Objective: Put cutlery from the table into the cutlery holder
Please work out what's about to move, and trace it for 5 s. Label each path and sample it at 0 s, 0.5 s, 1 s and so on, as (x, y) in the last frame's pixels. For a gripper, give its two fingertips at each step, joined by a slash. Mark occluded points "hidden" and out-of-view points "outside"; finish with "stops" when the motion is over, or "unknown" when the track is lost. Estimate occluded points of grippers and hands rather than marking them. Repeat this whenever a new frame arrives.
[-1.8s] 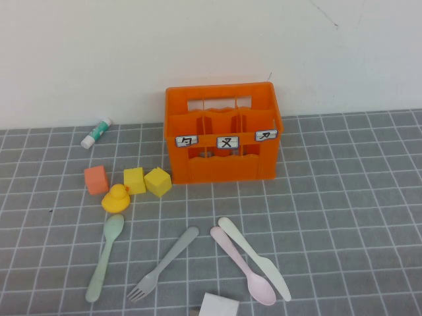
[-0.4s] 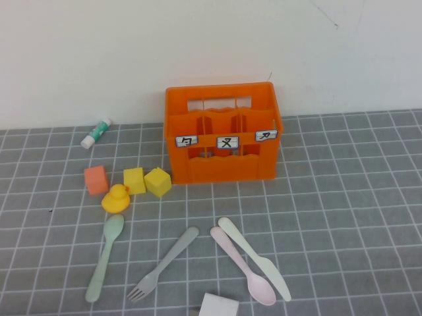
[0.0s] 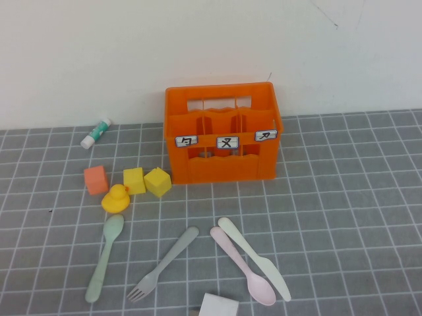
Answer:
green spoon: (105, 257) (105, 257) (105, 257) (105, 257) (104, 258) (104, 258) (104, 258) (102, 189) (101, 120) (105, 77) (158, 77)
robot's left gripper: outside outside (6, 245)/(6, 245) (73, 247)/(73, 247) (85, 244)/(107, 251) (98, 255)/(117, 259) (104, 253)/(109, 255) (86, 201)/(92, 203) (99, 112)/(106, 114) (109, 79)/(115, 78) (160, 88)/(167, 89)

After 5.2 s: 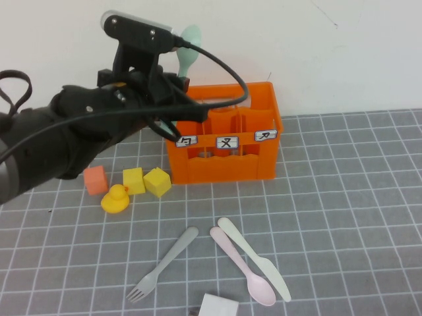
green spoon: (179, 78) (175, 71) (177, 74) (178, 79) (187, 83) (210, 82) (221, 87) (207, 99) (179, 56) (194, 68) (194, 100)
robot's left gripper: (176, 80)/(183, 82) (172, 74)/(179, 75) (173, 76)/(179, 78) (167, 84)/(173, 85) (180, 83)/(186, 85) (207, 84)/(213, 86) (220, 86)/(225, 89) (218, 113)/(223, 117) (176, 55)/(182, 56) (192, 71)/(197, 73) (187, 96)/(200, 101)

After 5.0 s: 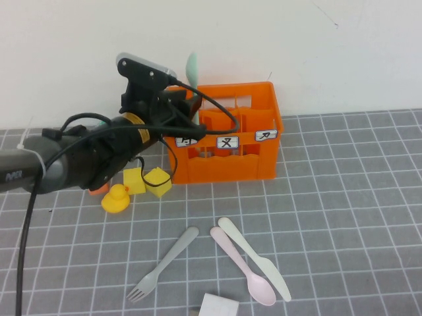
green spoon: (194, 100) (183, 124) (181, 128) (181, 128) (181, 128) (181, 128) (181, 128) (181, 128) (181, 128) (181, 128) hidden
grey fork: (163, 265) (163, 265) (163, 265) (163, 265) (163, 265) (163, 265) (163, 265) (162, 263) (170, 227) (179, 130) (184, 87)
robot's left gripper: (187, 96)/(200, 101) (145, 56)/(160, 61) (122, 159)/(122, 159) (209, 245)/(210, 246) (221, 252)/(236, 260) (169, 245)/(169, 245) (153, 249)/(170, 258) (162, 259)/(173, 266) (172, 232)/(177, 236) (172, 120)/(180, 122) (198, 81)/(205, 83)

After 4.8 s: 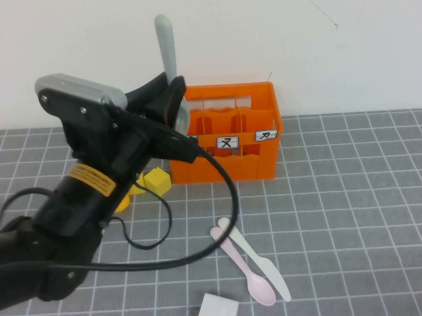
grey fork: (175, 83) (198, 94) (221, 105) (219, 126) (217, 131) stops
robot's left gripper: (176, 83)/(184, 85) (214, 67)/(221, 68) (224, 90)/(232, 92) (224, 81)/(238, 86) (173, 90)/(173, 90) (119, 199)/(119, 199) (51, 250)/(51, 250) outside outside outside outside

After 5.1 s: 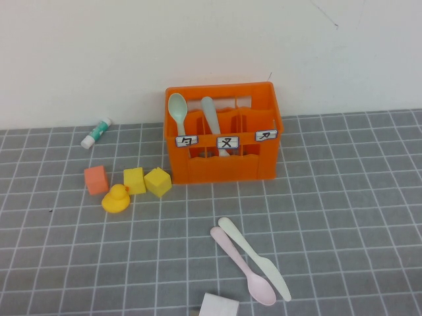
pink spoon: (245, 267) (245, 267) (245, 267) (245, 267) (245, 267) (245, 267) (245, 267) (245, 267) (245, 267) (242, 269) (206, 195)
robot's right gripper: outside outside outside outside outside (327, 242)/(327, 242) (283, 224)/(283, 224) (242, 241)/(243, 240) (225, 257)/(241, 240) (227, 270)/(239, 258) (194, 204)/(201, 199)

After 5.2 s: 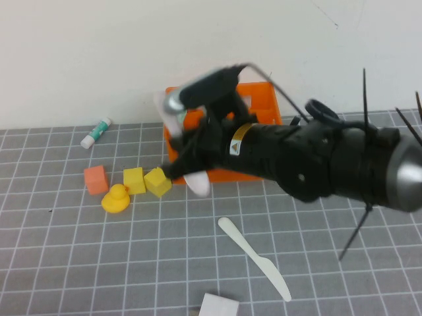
pink spoon: (183, 145) (181, 101) (182, 77) (196, 131) stops
white knife: (256, 259) (256, 259) (256, 259) (256, 259) (256, 259) (256, 259) (256, 259) (253, 256) (261, 198) (277, 102) (286, 45)
robot's right gripper: (174, 138)/(182, 134) (175, 61)/(184, 58) (175, 67)/(184, 65) (169, 88)/(185, 82) (201, 141)/(214, 128) (251, 239)/(262, 224) (234, 254)/(246, 239) (237, 250)/(245, 240) (218, 234)/(225, 229) (262, 93)/(272, 89) (282, 28)/(292, 26)

